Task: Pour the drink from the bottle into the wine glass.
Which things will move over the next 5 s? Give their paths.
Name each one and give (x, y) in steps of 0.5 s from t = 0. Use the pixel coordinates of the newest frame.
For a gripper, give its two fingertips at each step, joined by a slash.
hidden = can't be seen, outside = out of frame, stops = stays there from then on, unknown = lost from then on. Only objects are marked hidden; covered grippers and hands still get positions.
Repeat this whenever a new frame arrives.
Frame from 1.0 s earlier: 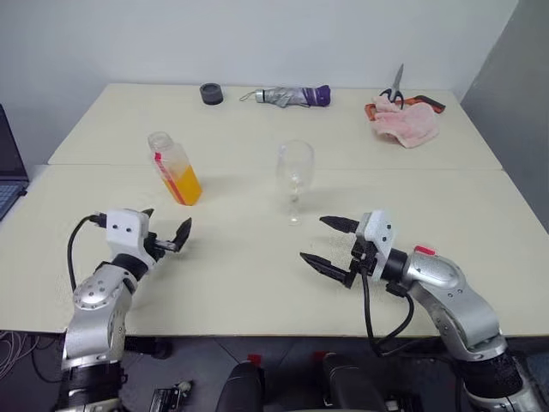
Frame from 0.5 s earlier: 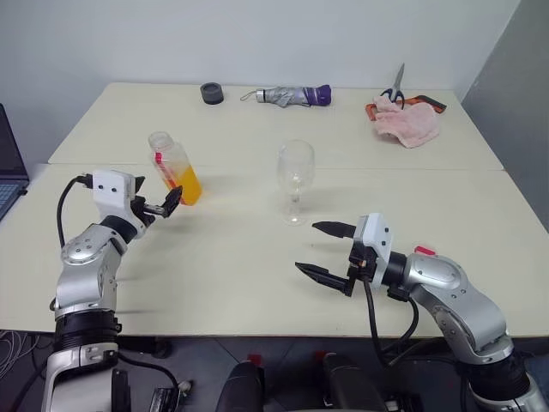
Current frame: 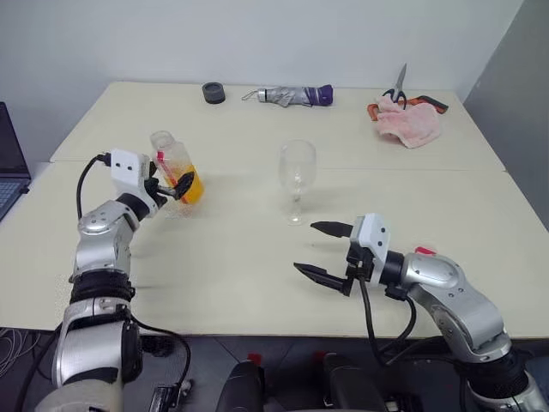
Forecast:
clear plastic bottle of orange drink: (178, 169) (182, 168) (250, 134) (265, 128) (274, 120) (278, 122) (275, 113) (274, 107) (273, 104) (273, 100) (272, 97)
left gripper: (155, 163)/(193, 172) (166, 158)/(195, 163) (236, 126)/(266, 138) (259, 116)/(274, 136) (280, 106)/(275, 132) (287, 106)/(277, 133) (284, 99)/(275, 126) (285, 94)/(275, 121) (284, 90)/(275, 118) (285, 85)/(275, 112) (284, 82)/(275, 110)
right gripper: (310, 225)/(293, 264) (311, 220)/(293, 257) (334, 174)/(306, 207) (336, 168)/(307, 198) (338, 165)/(307, 193) (341, 165)/(309, 193) (349, 171)/(318, 199) (360, 170)/(328, 200) (355, 173)/(323, 204) (353, 176)/(322, 208) (352, 178)/(321, 210)

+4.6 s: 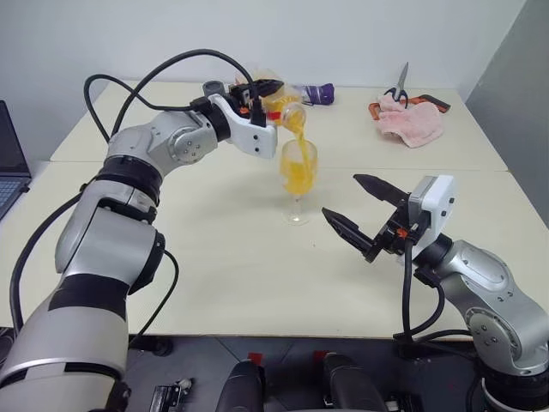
clear plastic bottle of orange drink: (272, 98) (272, 97) (272, 96) (273, 94) (276, 94) (261, 105) (195, 146) (169, 169) (157, 180) stops
left gripper: (284, 83)/(275, 111) (284, 82)/(275, 110) (285, 81)/(276, 108) (286, 78)/(277, 105) (286, 77)/(279, 105) (261, 86)/(267, 111) (180, 137)/(210, 146) (155, 158)/(185, 165) (142, 169)/(182, 178) (140, 180)/(180, 189) (132, 190)/(172, 197)
right gripper: (353, 176)/(322, 208) (352, 179)/(321, 211) (351, 181)/(320, 213) (349, 181)/(319, 214) (348, 182)/(317, 215) (340, 184)/(312, 219) (319, 189)/(298, 232) (300, 202)/(286, 248) (294, 208)/(282, 255) (298, 208)/(285, 254) (304, 208)/(288, 251)

